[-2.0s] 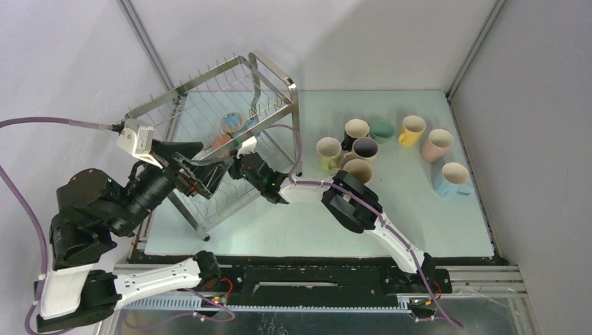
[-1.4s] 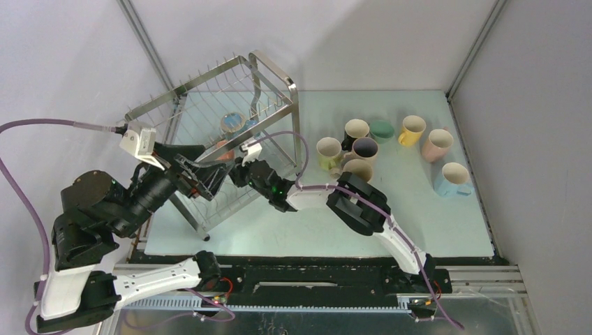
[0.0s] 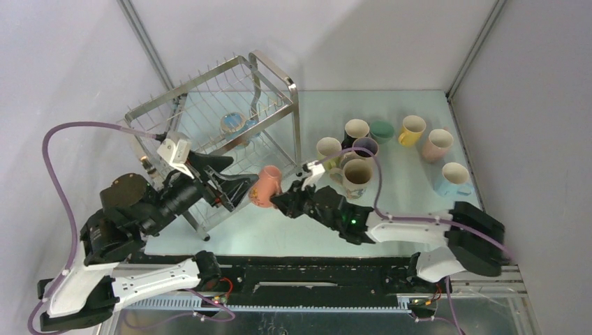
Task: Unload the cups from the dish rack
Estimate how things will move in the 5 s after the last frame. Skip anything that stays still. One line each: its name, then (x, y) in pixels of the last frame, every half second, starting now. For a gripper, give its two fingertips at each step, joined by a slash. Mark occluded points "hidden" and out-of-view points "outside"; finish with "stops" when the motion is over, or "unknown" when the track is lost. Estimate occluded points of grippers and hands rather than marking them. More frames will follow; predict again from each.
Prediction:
pink flower mug: (266, 187) (304, 175) (341, 163) (347, 161) (347, 162) (350, 163) (351, 164) (351, 164) (351, 163) (343, 169) (340, 175)
robot's left gripper: (236, 158)/(260, 174) (267, 154)/(291, 172) (288, 151)/(305, 167) (308, 146)/(321, 163) (322, 150)/(331, 163) (330, 153)/(336, 163) (333, 154)/(336, 161) (336, 154)/(338, 159) (336, 154)/(337, 154) (326, 158)/(327, 158) (325, 171)/(325, 171)
robot's right gripper: (271, 198)/(274, 197) (323, 181)/(325, 182) (354, 172)/(354, 173) (352, 173)/(351, 174) (354, 174)/(352, 175) (357, 175)/(355, 176) (357, 176)/(355, 177) (358, 176)/(357, 177) (360, 173)/(356, 180) (369, 176)/(371, 185) (409, 167)/(417, 175)

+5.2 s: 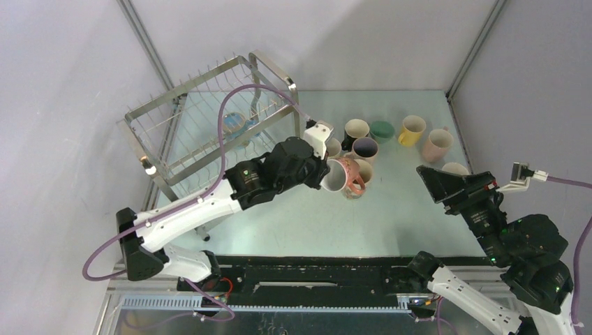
pink flower mug: (342, 176) (336, 192) (334, 203) (334, 207) (338, 202) (338, 201) (338, 201) (338, 201) (338, 201) (338, 201) hidden
robot's left gripper: (328, 169)/(328, 169) (321, 186)/(322, 186) (323, 198)/(323, 198) (320, 201)/(320, 201) (322, 193)/(327, 197) (319, 186)/(332, 195) (314, 168)/(338, 184) (291, 150)/(318, 166) (254, 144)/(284, 158) (217, 142)/(247, 155) (197, 147)/(224, 161)
robot's right gripper: (418, 165)/(428, 172) (401, 168)/(418, 175) (395, 173)/(413, 180) (390, 176)/(408, 183) (386, 178)/(405, 184) (385, 178)/(403, 184) (378, 177)/(397, 183) (361, 171)/(382, 176) (329, 160)/(349, 164) (269, 175)/(291, 170) (227, 164)/(251, 155)

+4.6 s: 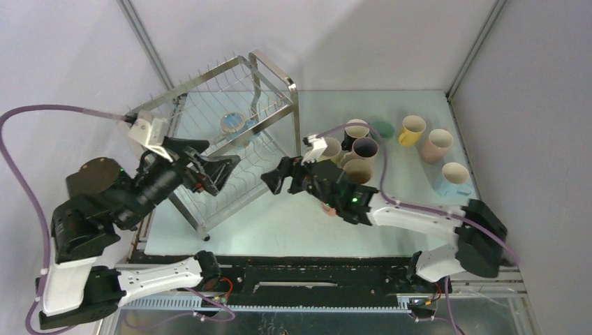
robot's left gripper: (212, 141)/(241, 155) (196, 147)/(223, 162) (190, 150)/(218, 166) (192, 143)/(227, 154) (187, 123)/(224, 122) (197, 108)/(230, 102) (209, 106)/(240, 101) (214, 107)/(244, 103) (216, 107)/(246, 103) stops
robot's right gripper: (263, 176)/(285, 170) (223, 159)/(247, 150) (221, 145)/(245, 138) (222, 146)/(245, 138) (227, 139)/(248, 133) (224, 134)/(245, 128) (228, 129)/(249, 124) (228, 126)/(249, 119) (229, 125)/(249, 116) (229, 120)/(249, 110) (226, 120)/(244, 108)

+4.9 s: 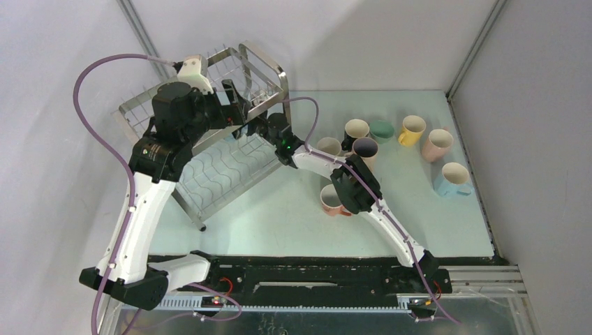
robot's right gripper: (227, 119)/(245, 108) (222, 126)/(240, 114) (216, 132)/(234, 120) (209, 152)/(226, 138) (212, 145)/(229, 130) (220, 135)/(237, 121) (223, 131)/(238, 119) (224, 133)/(237, 123) (225, 132)/(236, 125) (227, 135)/(236, 129) (228, 133)/(232, 130)

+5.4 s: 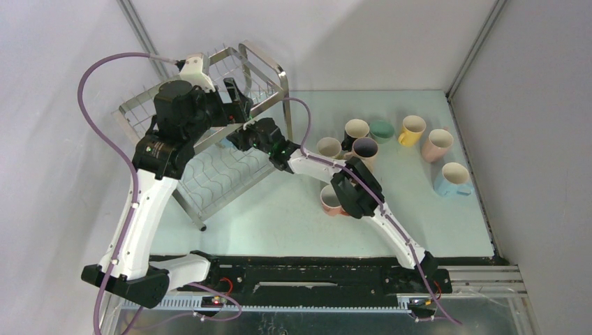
blue butterfly mug: (225, 130) (222, 137) (222, 144) (226, 148) (228, 150) (227, 150) (229, 149) (231, 148) (234, 150) (238, 152) (243, 153)
robot's right gripper: (228, 137)/(231, 134) (225, 142)/(228, 140) (228, 149)/(232, 147) (233, 155)/(237, 153) (231, 156)/(242, 151) (231, 158)/(242, 152) (232, 159)/(241, 154) (234, 157)/(238, 155) (237, 162)/(241, 159) (242, 167)/(246, 164) (244, 165)/(249, 162)

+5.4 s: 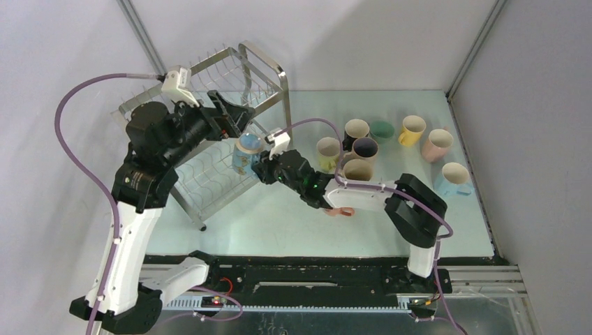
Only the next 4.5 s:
blue butterfly mug: (247, 155) (273, 158) (304, 157) (342, 145) (348, 144) (352, 143) (360, 138) (369, 139) stops
robot's left gripper: (228, 111)/(253, 109) (248, 129)/(270, 129) (270, 146)/(289, 145) (294, 149)/(307, 142) (317, 147)/(328, 139) (338, 146)/(339, 139) (346, 138)/(345, 134) (361, 133)/(361, 132) (365, 135)/(365, 135) (366, 130)/(366, 130)
robot's right gripper: (252, 166)/(257, 163) (274, 170)/(278, 168) (308, 169)/(312, 168) (346, 156)/(349, 156) (356, 157)/(358, 157) (357, 155)/(357, 155) (362, 154)/(361, 153) (369, 159)/(369, 158) (370, 167)/(371, 164) (398, 185)/(403, 177)

